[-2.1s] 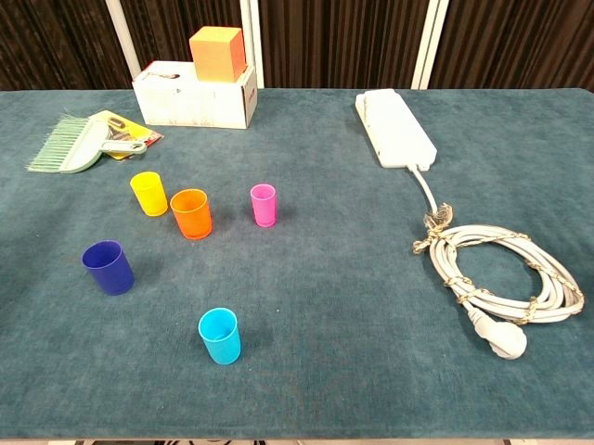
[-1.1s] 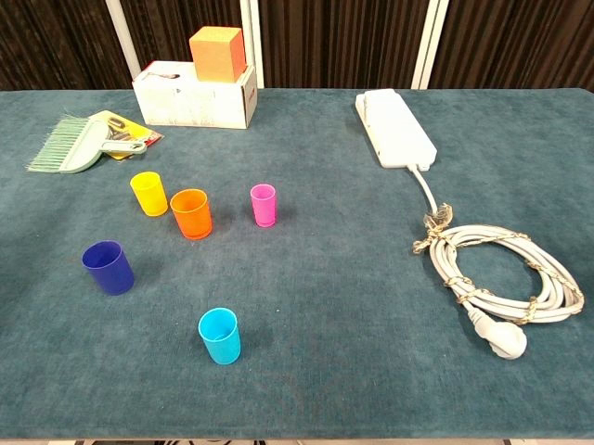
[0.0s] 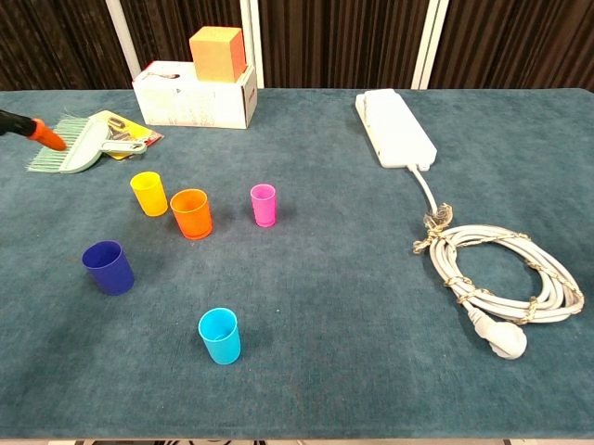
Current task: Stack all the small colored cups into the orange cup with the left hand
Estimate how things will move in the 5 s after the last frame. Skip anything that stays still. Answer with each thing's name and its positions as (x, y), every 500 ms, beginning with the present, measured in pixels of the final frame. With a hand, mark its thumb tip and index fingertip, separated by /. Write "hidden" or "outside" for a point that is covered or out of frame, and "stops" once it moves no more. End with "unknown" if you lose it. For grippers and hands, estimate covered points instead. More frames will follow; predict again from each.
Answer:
dark blue cup: (109, 268) (109, 268) (109, 268) (107, 269) (104, 270) (110, 234) (156, 154) (178, 161) (183, 178) (188, 200) (191, 210)
left robot hand: (0, 222)/(65, 148) (64, 270)/(128, 199) (86, 285)/(135, 229) (86, 283)/(125, 240) (91, 277)/(116, 249) (96, 240)/(120, 210) (143, 158)/(164, 129) (168, 164)/(187, 138) (175, 182)/(193, 157) (175, 192)/(200, 165) (181, 189)/(215, 154)

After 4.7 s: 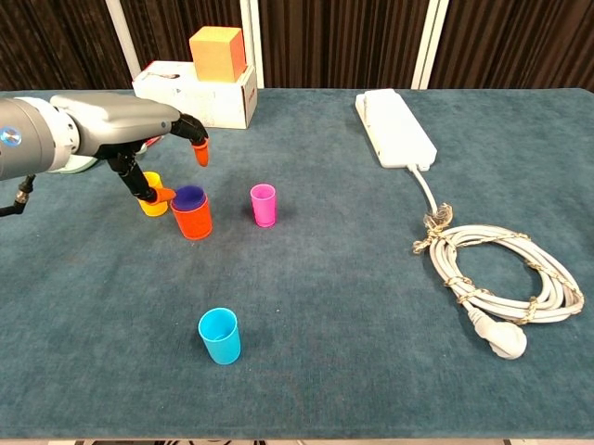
yellow cup: (149, 194) (149, 194) (149, 194) (149, 194) (149, 194) (149, 194) (147, 193) (145, 189) (160, 168) (177, 158) (183, 172)
left robot hand: (175, 194)/(204, 166) (186, 186)/(221, 146) (162, 168)/(202, 119) (123, 161)/(162, 111) (117, 179)/(154, 131) (132, 202)/(162, 162) (138, 200)/(155, 178) (135, 191)/(150, 172) (148, 168)/(165, 148) (163, 158)/(182, 136) (170, 172)/(189, 152)

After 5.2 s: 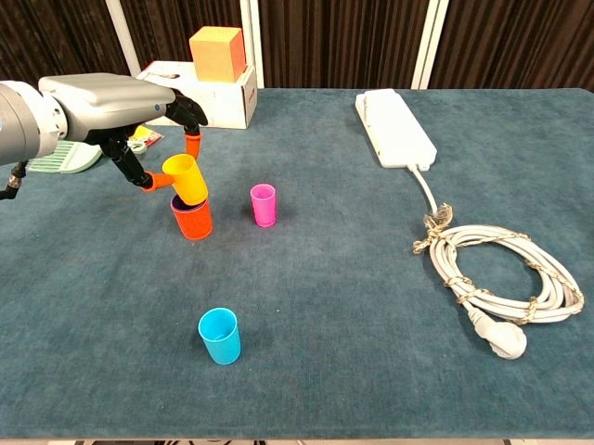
yellow cup: (186, 179) (189, 205) (190, 210) (190, 210) hidden hidden (190, 210) stops
light blue cup: (220, 336) (220, 336) (220, 336) (220, 336) (220, 336) (220, 336) (220, 336) (220, 335) (219, 332) (223, 229) (193, 167)
left robot hand: (173, 179)/(192, 159) (170, 194)/(205, 155) (195, 191)/(237, 149) (224, 237)/(278, 194) (212, 299)/(264, 262) (184, 322)/(235, 286) (185, 332)/(235, 297) (197, 342)/(243, 310) (203, 337)/(238, 315) (204, 236)/(237, 212) (181, 171)/(201, 149)

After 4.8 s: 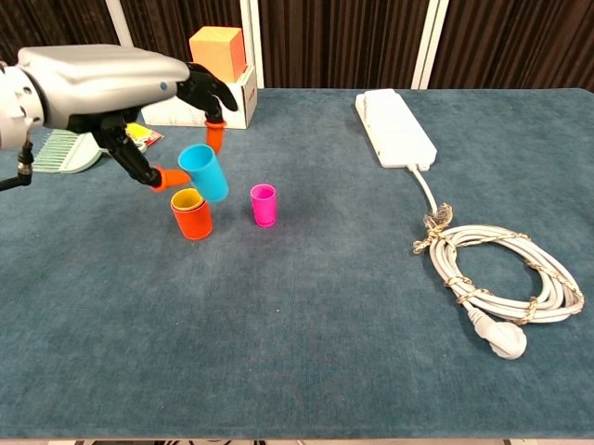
light blue cup: (204, 172) (177, 159) (179, 173) (182, 189) (190, 210) stops
left robot hand: (190, 176)/(213, 154) (166, 162)/(184, 141) (168, 176)/(185, 154) (170, 190)/(189, 168) (177, 198)/(203, 175) (201, 179)/(223, 158) (235, 189)/(257, 169) (248, 201)/(270, 179) (251, 206)/(269, 186) (251, 205)/(265, 189) (252, 193)/(266, 179)

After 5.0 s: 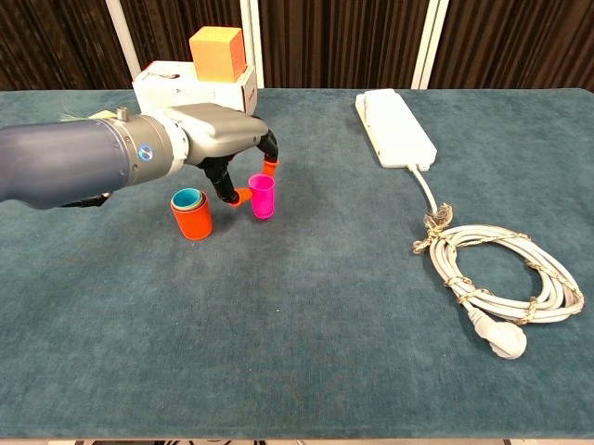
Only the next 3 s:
pink cup: (262, 196) (217, 166) (194, 169) (187, 186) (187, 199) (189, 210) (189, 210)
left robot hand: (252, 193)/(266, 179) (204, 164)/(220, 148) (180, 167)/(197, 150) (175, 185)/(191, 169) (168, 186)/(197, 150) (161, 181)/(207, 116) outside

